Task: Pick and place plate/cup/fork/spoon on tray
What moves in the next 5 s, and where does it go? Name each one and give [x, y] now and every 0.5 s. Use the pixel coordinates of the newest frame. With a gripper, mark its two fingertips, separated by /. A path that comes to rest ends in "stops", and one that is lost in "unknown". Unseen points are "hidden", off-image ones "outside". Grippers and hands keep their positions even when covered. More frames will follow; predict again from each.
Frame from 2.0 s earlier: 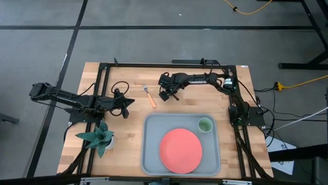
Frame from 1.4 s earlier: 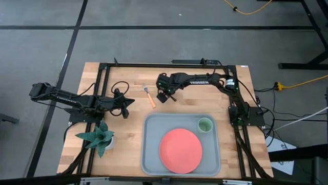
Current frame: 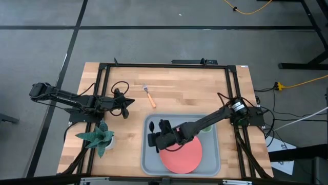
black spoon: [154, 137] [167, 138] [192, 145] hidden hidden hidden hidden hidden hidden hidden [206, 150]
robot's right gripper: [154, 137]/[154, 137] [166, 139]/[166, 139] [195, 150]/[195, 150] [204, 150]/[204, 150] [205, 150]/[205, 150] [206, 149]/[207, 149] [206, 152]/[207, 152] [206, 151]/[206, 151] [205, 150]/[207, 150] [204, 151]/[207, 151] [193, 150]/[196, 149]

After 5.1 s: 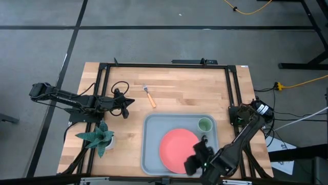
robot's left gripper: [135, 100]/[135, 100] [135, 100]/[135, 100] [135, 100]/[135, 100] [135, 100]/[135, 100] [135, 100]/[135, 100] [135, 100]/[135, 100] [135, 100]/[135, 100] [136, 98]/[136, 98] [138, 95]/[138, 95] [158, 84]/[158, 84] [150, 88]/[150, 88]
robot's right gripper: [190, 157]/[192, 156] [177, 178]/[176, 174] [193, 157]/[191, 153] [204, 123]/[203, 120] [209, 115]/[208, 112] stops

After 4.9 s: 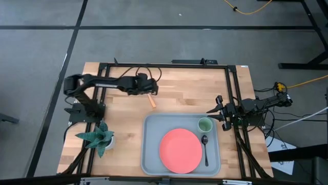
robot's left gripper: [147, 87]/[147, 87] [157, 94]/[157, 94] [158, 94]/[158, 94] [159, 92]/[159, 92] [152, 89]/[152, 89] [153, 93]/[154, 93] [152, 92]/[155, 90] [152, 93]/[156, 91] [159, 93]/[162, 91] [162, 91]/[165, 89] [165, 87]/[169, 85]

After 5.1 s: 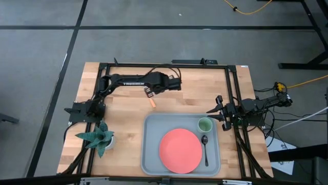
fork with orange handle: [150, 96] [150, 96] [150, 96] [150, 96] [150, 96] [150, 96] hidden hidden hidden hidden [152, 147]
robot's left gripper: [161, 87]/[164, 85] [154, 93]/[157, 91] [152, 98]/[155, 96] [150, 100]/[153, 98] [149, 103]/[152, 101] [150, 103]/[152, 102] [151, 104]/[153, 104] [156, 102]/[158, 102] [152, 109]/[154, 108] [150, 137]/[151, 137] [152, 150]/[154, 151]

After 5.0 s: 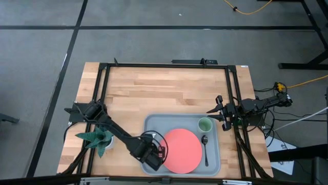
robot's left gripper: [152, 150]/[154, 151] [153, 152]/[156, 152] [153, 152]/[156, 152] [153, 152]/[156, 152] [153, 152]/[156, 152] [153, 153]/[156, 153] [154, 152]/[157, 152] [147, 148]/[151, 148] [158, 122]/[162, 125] [163, 107]/[166, 110] [164, 87]/[168, 90]

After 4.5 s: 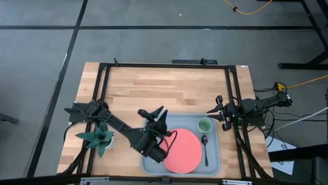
robot's left gripper: [163, 107]/[166, 110] [164, 87]/[168, 90] [172, 70]/[177, 72] [215, 100]/[214, 105] [200, 88]/[200, 93] [154, 85]/[154, 90] [130, 92]/[131, 96] [128, 92]/[128, 96] [130, 95]/[130, 99] stops

